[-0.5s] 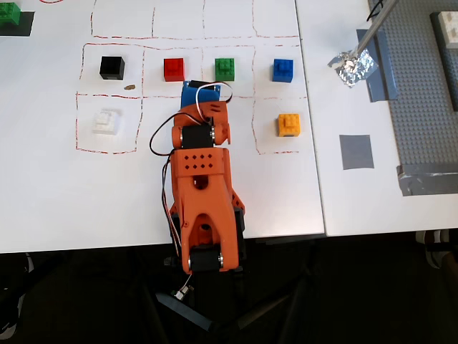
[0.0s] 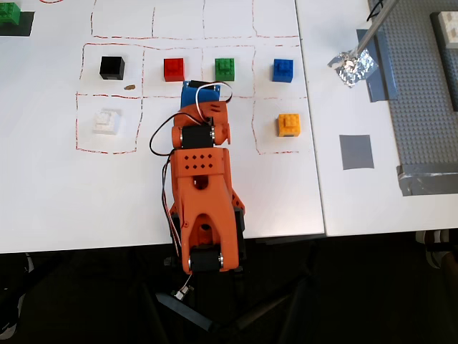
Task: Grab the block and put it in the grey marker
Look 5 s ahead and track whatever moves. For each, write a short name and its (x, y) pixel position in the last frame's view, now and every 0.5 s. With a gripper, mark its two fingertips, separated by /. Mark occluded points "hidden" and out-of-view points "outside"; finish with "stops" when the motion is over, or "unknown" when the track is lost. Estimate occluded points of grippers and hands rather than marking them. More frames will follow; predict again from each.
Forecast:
orange block: (289, 125) (289, 125) (289, 125) (289, 125) (289, 125) (289, 125) (289, 125) (288, 125) (287, 126) (295, 125) (320, 112)
gripper: (201, 92)/(201, 92) (197, 92)/(197, 92) (207, 95)/(207, 95) (237, 89)/(237, 89) (265, 105)/(265, 105) (275, 112)/(309, 107) (274, 121)/(315, 118) (273, 125)/(310, 124) (273, 128)/(290, 128) (283, 126)/(300, 124) (319, 121)/(329, 107)

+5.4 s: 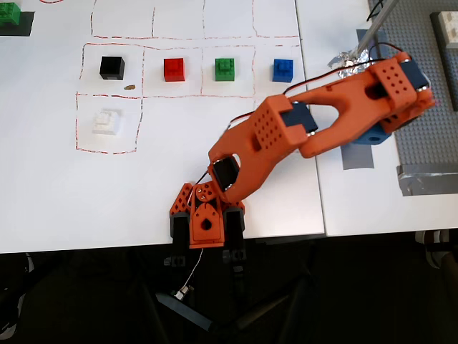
gripper: (350, 143)/(353, 125) (358, 165)/(357, 147) (365, 165)/(364, 130) (354, 170)/(351, 126) (342, 142)/(342, 132) (276, 103)/(276, 103) (217, 75)/(217, 75) (202, 89)/(202, 89) (197, 95)/(197, 95) stops

